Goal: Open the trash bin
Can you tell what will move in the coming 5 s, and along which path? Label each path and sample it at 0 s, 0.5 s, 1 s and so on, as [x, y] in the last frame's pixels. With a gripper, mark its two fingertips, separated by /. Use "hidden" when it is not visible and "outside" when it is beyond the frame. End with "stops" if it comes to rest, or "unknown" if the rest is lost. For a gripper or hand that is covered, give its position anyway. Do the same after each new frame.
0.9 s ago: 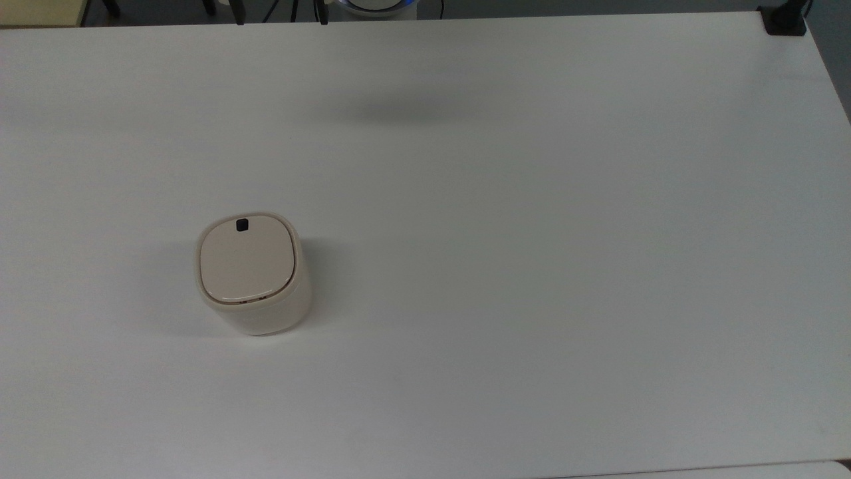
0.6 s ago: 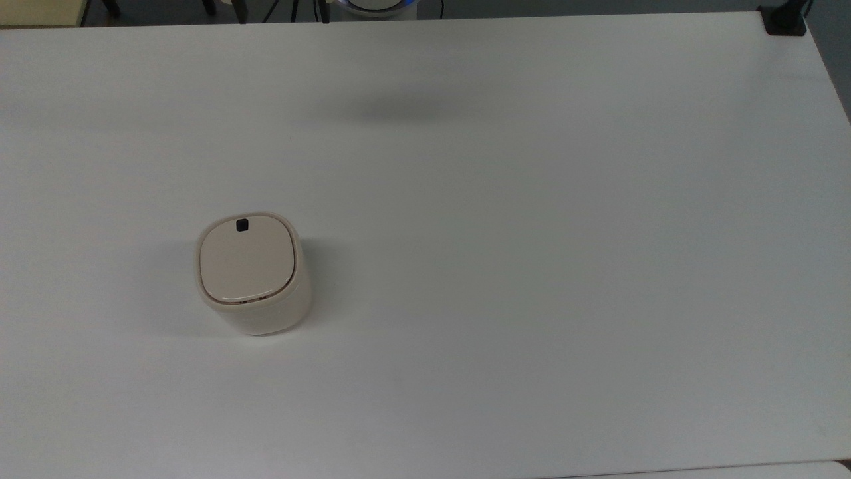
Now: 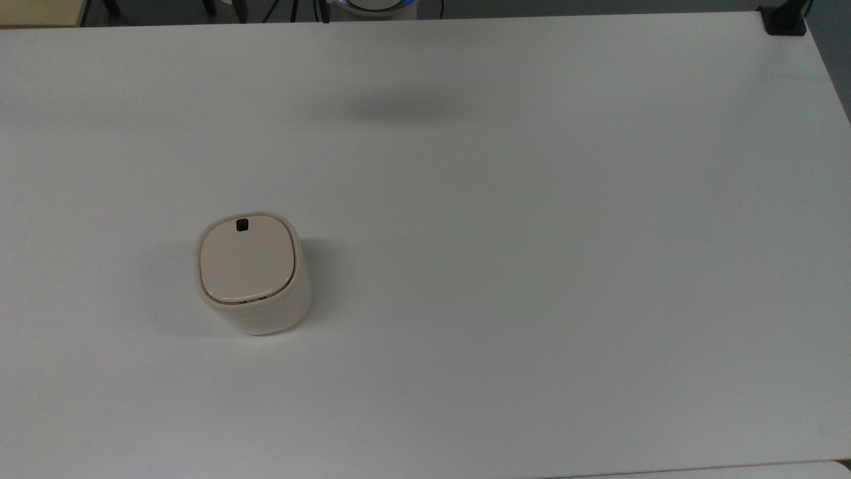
gripper: [249, 20]/[324, 20] [249, 21]/[324, 21] [240, 66]/[315, 68] [231, 138]/[287, 145] [238, 202]/[249, 204] [235, 229]/[246, 231] [232, 236]/[242, 238] [228, 235]/[235, 236] [214, 200]/[222, 202] [230, 133]/[247, 138] [236, 63]/[298, 78]

